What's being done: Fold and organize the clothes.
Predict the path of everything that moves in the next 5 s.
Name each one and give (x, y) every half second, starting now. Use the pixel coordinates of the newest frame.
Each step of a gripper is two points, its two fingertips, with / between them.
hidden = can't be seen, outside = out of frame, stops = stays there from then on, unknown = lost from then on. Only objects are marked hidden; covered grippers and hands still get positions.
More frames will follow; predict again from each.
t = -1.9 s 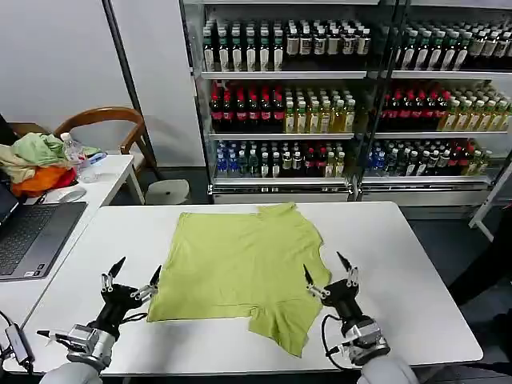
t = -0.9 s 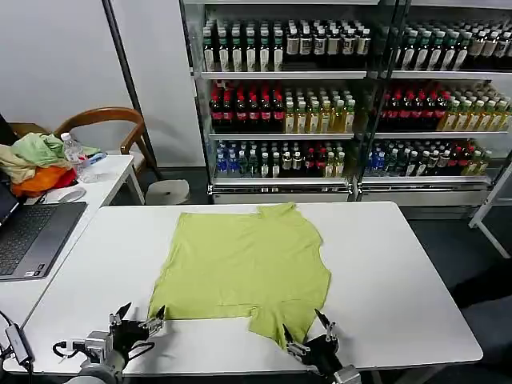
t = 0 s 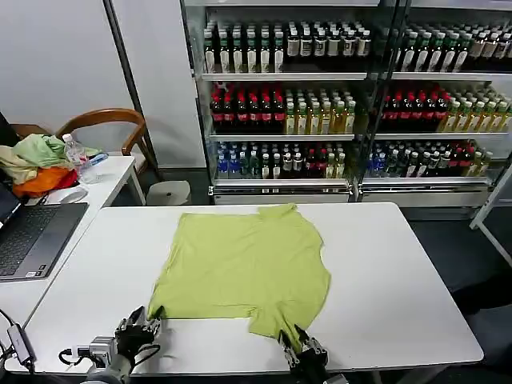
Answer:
lime green T-shirt: (245, 270) (246, 270) (246, 277) (245, 289) (246, 285) (248, 277) (249, 272) stops
robot's left gripper: (157, 312)/(159, 312) (163, 312)/(164, 312) (160, 315)/(162, 315) (153, 329)/(155, 329) (155, 313)/(157, 313) (162, 293)/(163, 293) (165, 283)/(166, 283) (168, 279)/(170, 279) (154, 274)/(179, 279) (150, 280)/(177, 284) (151, 287)/(170, 289)
robot's right gripper: (288, 332)/(288, 332) (291, 331)/(291, 331) (298, 336)/(298, 336) (299, 344)/(299, 344) (297, 320)/(297, 320) (298, 297)/(298, 297) (297, 287)/(297, 287) (296, 287)/(296, 287) (286, 287)/(311, 278) (295, 291)/(321, 282) (299, 305)/(324, 296)

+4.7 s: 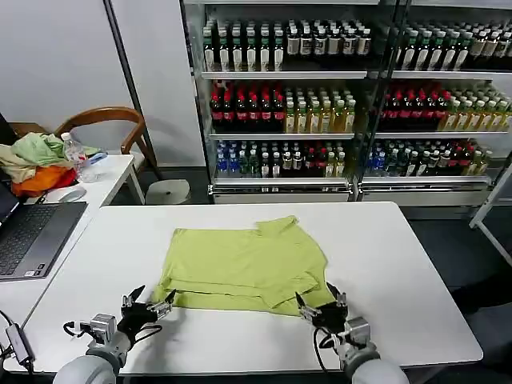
lime green T-shirt: (248, 269) (248, 269) (248, 269) (247, 278) (243, 296) (242, 300) (241, 303) stops
robot's left gripper: (149, 284)/(176, 287) (162, 291)/(163, 291) (167, 295)/(168, 295) (165, 307)/(167, 307) (157, 331)/(159, 331) (138, 332)/(168, 338) (123, 311)/(155, 317) (130, 270)/(159, 276) (141, 252)/(167, 256) (146, 253)/(170, 256) (152, 253)/(174, 256)
robot's right gripper: (296, 300)/(322, 291) (311, 304)/(311, 304) (311, 306)/(311, 306) (315, 316)/(315, 316) (317, 331)/(317, 331) (302, 343)/(330, 329) (306, 321)/(335, 308) (296, 267)/(322, 259) (277, 238)/(300, 233) (273, 236)/(295, 231) (275, 239)/(289, 236)

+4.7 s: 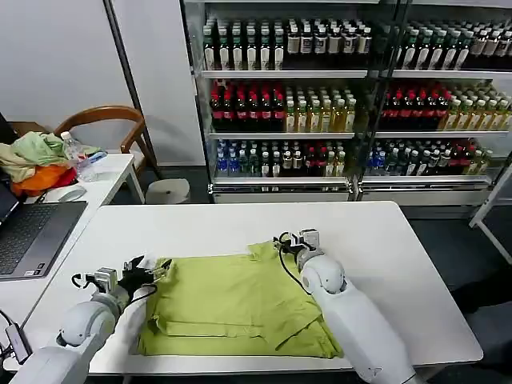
lime green T-shirt: (241, 304) (241, 304) (241, 304) (241, 304) (241, 307) (241, 313) (242, 318) stops
robot's left gripper: (149, 254)/(173, 257) (164, 255)/(165, 256) (167, 260)/(168, 260) (170, 258)/(171, 258) (169, 260)/(170, 260) (168, 278)/(170, 278) (167, 291)/(168, 292) (169, 297)/(170, 298) (165, 296)/(166, 296) (155, 296)/(180, 302) (144, 292)/(171, 297)
robot's right gripper: (272, 238)/(294, 234) (281, 239)/(281, 239) (279, 239)/(279, 239) (283, 238)/(283, 238) (286, 240)/(286, 240) (290, 259)/(290, 259) (297, 270)/(297, 270) (295, 279)/(295, 279) (299, 279)/(299, 279) (290, 289)/(302, 284) (291, 286)/(317, 276)

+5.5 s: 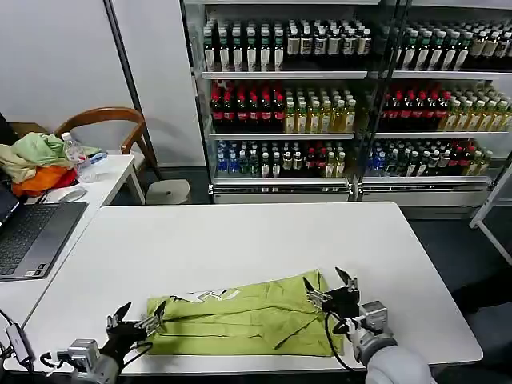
lime green T-shirt: (244, 319) (244, 319) (244, 319) (244, 319) (234, 319) (201, 316) (158, 313) (174, 313) (184, 313) (187, 313) (188, 313)
robot's left gripper: (137, 300)/(166, 299) (142, 310)/(171, 305) (160, 313)/(162, 312) (160, 313)/(162, 313) (155, 303)/(156, 303) (88, 288)/(89, 288) (76, 272)/(77, 272) (153, 273)/(155, 273) (199, 281)/(200, 281) (211, 281)/(212, 281) (210, 282)/(237, 286)
robot's right gripper: (306, 276)/(333, 267) (312, 276)/(341, 267) (314, 274)/(342, 266) (315, 274)/(343, 266) (317, 270)/(346, 262) (316, 267)/(344, 258) (319, 268)/(347, 259) (327, 266)/(356, 258) stops

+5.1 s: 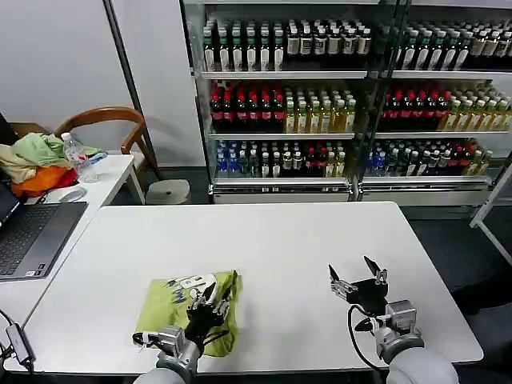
lime green T-shirt: (189, 313) (190, 313) (190, 313) (191, 313) (193, 313) (191, 311) (164, 301) (114, 300) (157, 295) (199, 290) (220, 297)
robot's left gripper: (212, 281)/(239, 285) (172, 269)/(201, 270) (138, 287)/(166, 284) (150, 298)/(152, 298) (160, 301)/(162, 301) (162, 290)/(163, 289) (138, 273)/(139, 272) (61, 266)/(63, 265) (163, 273)/(164, 273) (213, 260)/(241, 258) (213, 240)/(241, 240)
robot's right gripper: (328, 264)/(358, 257) (320, 259)/(349, 251) (321, 258)/(350, 250) (320, 258)/(349, 250) (321, 257)/(350, 249) (321, 257)/(350, 249) (318, 257)/(347, 249) (314, 257)/(343, 249) (322, 259)/(351, 251) (326, 257)/(356, 249) (323, 254)/(353, 247)

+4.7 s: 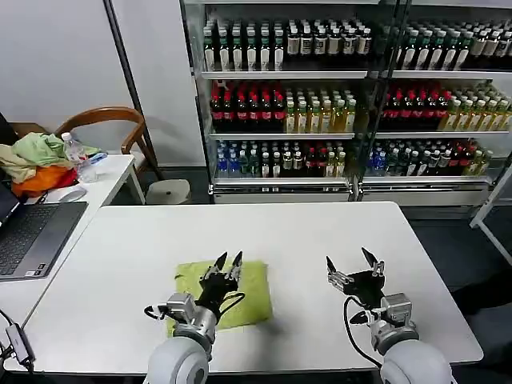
lime green T-shirt: (220, 297) (221, 297) (221, 298) (221, 298) (224, 295) (229, 290) (236, 286) (249, 285) (262, 283) stops
robot's left gripper: (221, 252)/(249, 250) (185, 237)/(214, 238) (135, 242)/(166, 243) (127, 247)/(158, 248) (126, 252)/(158, 252) (128, 252)/(159, 253) (127, 254)/(158, 255) (136, 256)/(166, 257) (142, 255)/(172, 257) (149, 249)/(179, 252) (156, 234)/(187, 240)
robot's right gripper: (326, 256)/(356, 248) (315, 254)/(344, 246) (264, 284)/(289, 276) (242, 297)/(266, 291) (251, 294)/(251, 294) (251, 286)/(251, 286) (273, 262)/(273, 262) (291, 265)/(291, 265) (284, 272)/(309, 271) (299, 266)/(325, 262) (332, 234)/(360, 229)

